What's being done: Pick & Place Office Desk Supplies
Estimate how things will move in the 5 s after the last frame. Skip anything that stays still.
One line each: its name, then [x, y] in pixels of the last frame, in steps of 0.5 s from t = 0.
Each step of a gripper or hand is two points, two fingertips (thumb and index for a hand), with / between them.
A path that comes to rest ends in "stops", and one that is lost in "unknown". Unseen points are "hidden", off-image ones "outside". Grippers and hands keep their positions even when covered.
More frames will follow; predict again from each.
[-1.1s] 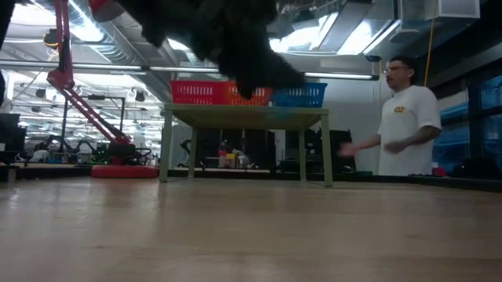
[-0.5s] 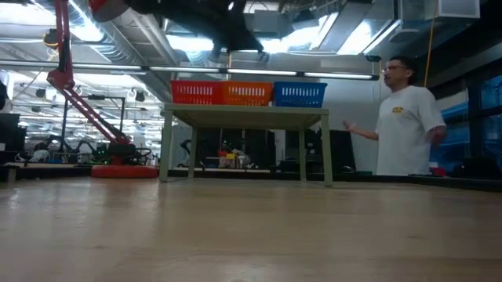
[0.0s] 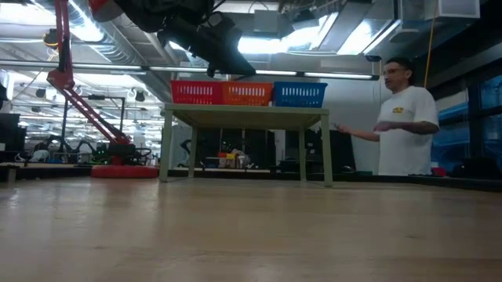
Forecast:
hand on the left: [340, 125]/[333, 125] [340, 134]/[331, 138] [339, 144]/[335, 152] [352, 148]/[347, 156] [367, 152]/[364, 159] [351, 116]/[345, 120] [358, 104]/[353, 103] [354, 111]/[347, 105] [349, 120]/[343, 117] [345, 128]/[339, 130] [351, 121]/[346, 125]
hand on the right: [380, 123]/[373, 128] [374, 125]/[369, 130] [395, 118]/[387, 123] [405, 125]/[393, 132] [390, 155]/[386, 160] [415, 172]/[412, 176] [414, 166]/[409, 171] [412, 160]/[407, 166] [421, 167]/[418, 173] [430, 174]/[430, 179] [393, 162]/[387, 166]
robot's left gripper: [251, 70]/[252, 70] [248, 69]/[254, 64] [224, 42]/[227, 36] [194, 58]/[195, 50] [159, 65]/[157, 54] [142, 88]/[140, 81] [139, 95]/[137, 88] stops

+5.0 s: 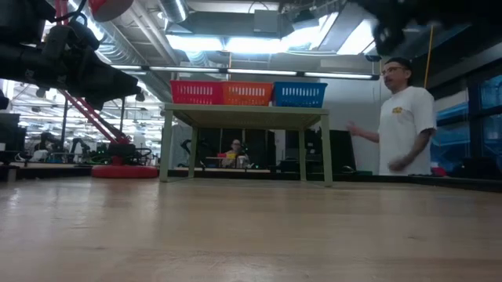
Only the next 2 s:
hand on the left: [351, 121]/[346, 125] [368, 169]/[364, 174] [371, 172]/[367, 175] [367, 171]/[362, 175] [367, 171]/[362, 175]
hand on the right: [393, 162]/[387, 166] [404, 146]/[399, 150] [400, 153]/[396, 160] [398, 119]/[395, 129] [395, 106]/[391, 115]
robot's right gripper: outside [396, 41]/[384, 55] [403, 55]/[391, 65] [408, 62]/[397, 71] [409, 56]/[398, 65]

